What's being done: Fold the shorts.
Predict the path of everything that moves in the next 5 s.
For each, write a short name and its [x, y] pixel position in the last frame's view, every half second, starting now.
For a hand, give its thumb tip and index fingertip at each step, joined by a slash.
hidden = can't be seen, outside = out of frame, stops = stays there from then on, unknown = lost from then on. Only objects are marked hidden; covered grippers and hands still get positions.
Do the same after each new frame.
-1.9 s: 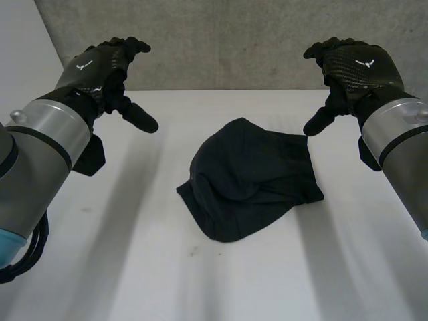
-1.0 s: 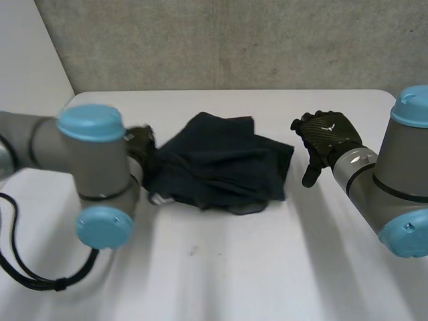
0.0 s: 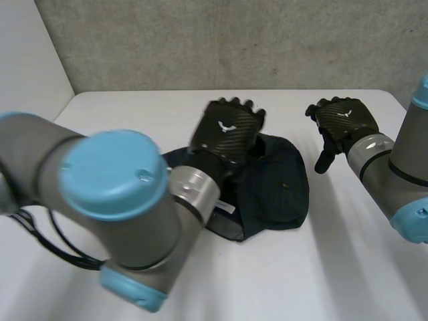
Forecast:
dark shorts: [233, 186] [233, 186] [239, 181] [271, 132] [276, 180] [279, 209] [277, 208] [289, 189] [305, 183] [301, 185] [298, 176]
left robot hand: [257, 151]/[263, 114] [152, 181]/[161, 131] [158, 191]/[169, 156] [183, 208]/[196, 157] [205, 195]/[223, 155] [196, 184]/[210, 140] [173, 190]/[180, 141] [170, 194]/[176, 145] [175, 199]/[179, 150] [175, 202]/[182, 152] [176, 189]/[181, 139]
right robot hand: [319, 171]/[308, 114] [242, 179]/[230, 159] [300, 129]/[292, 109] [326, 32]/[317, 11] [308, 67]/[293, 30] [288, 161]/[263, 111] [262, 192]/[249, 170] [353, 141]/[347, 126] [382, 136]/[372, 104] [306, 150]/[286, 107] [288, 114]/[273, 88]

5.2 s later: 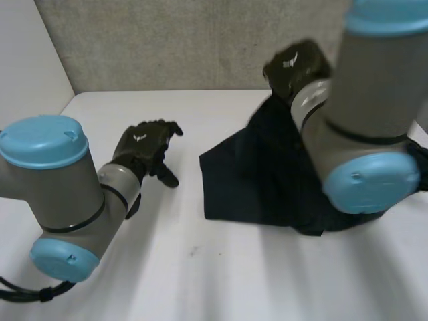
dark shorts: [296, 173] [269, 138] [226, 72] [206, 82] [202, 39] [207, 62] [217, 156] [214, 196] [216, 207] stops
left robot hand: [176, 185]/[181, 134] [189, 160]/[201, 128] outside outside outside outside [164, 196]/[171, 175] [147, 226]/[160, 193] [145, 185]/[161, 145] [158, 181]/[168, 156] [146, 202]/[164, 162]
right robot hand: [280, 100]/[268, 80] [284, 72]/[265, 49] outside outside outside outside [287, 179]/[278, 161] [300, 229]/[290, 213] [305, 242]/[297, 228] [305, 241]/[297, 226] [306, 236]/[298, 220]

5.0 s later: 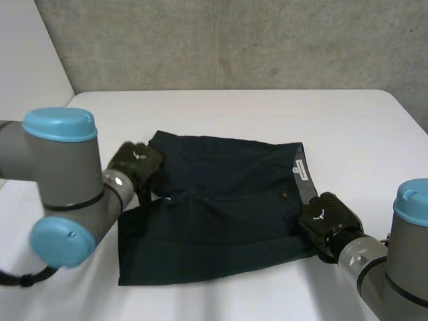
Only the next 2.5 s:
dark shorts: [214, 207] [214, 209] [229, 192] [242, 179] [247, 180] [252, 182]
left robot hand: [146, 202]/[164, 162] [150, 267]/[167, 239] [160, 195]/[172, 170] [168, 142]/[177, 117] [167, 169]/[178, 134] [167, 195]/[179, 150]
right robot hand: [306, 236]/[298, 220] [308, 231]/[300, 213] [309, 183]/[301, 167] [313, 148]/[304, 133] [325, 166]/[317, 148] [338, 183]/[330, 162]

